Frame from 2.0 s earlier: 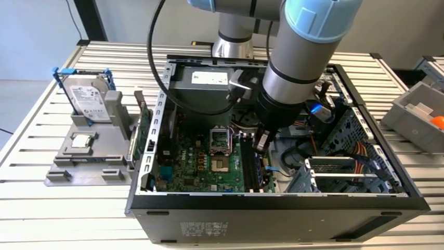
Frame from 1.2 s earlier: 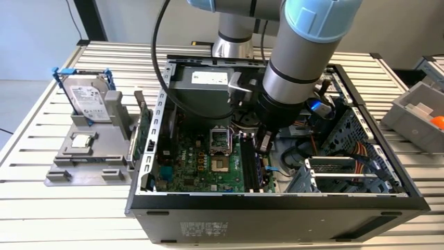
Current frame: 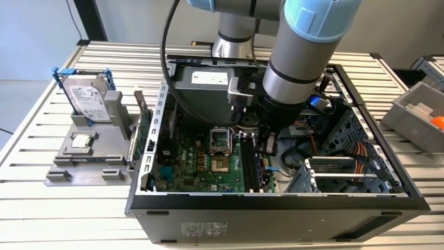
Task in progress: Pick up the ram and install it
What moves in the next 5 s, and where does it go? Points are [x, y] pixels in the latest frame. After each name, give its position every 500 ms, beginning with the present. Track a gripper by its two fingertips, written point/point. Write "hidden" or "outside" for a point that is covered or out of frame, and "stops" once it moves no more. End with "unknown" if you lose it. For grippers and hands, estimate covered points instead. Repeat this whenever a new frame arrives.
gripper: [259, 151]/[259, 151] [259, 151]/[259, 151] [259, 151]/[259, 151] [259, 152]/[259, 152] [260, 156]/[260, 156] [260, 158]/[260, 158] [259, 158]/[259, 158] [258, 161]/[258, 161] [257, 161]/[257, 161] [259, 157]/[259, 157] [261, 151]/[261, 151]

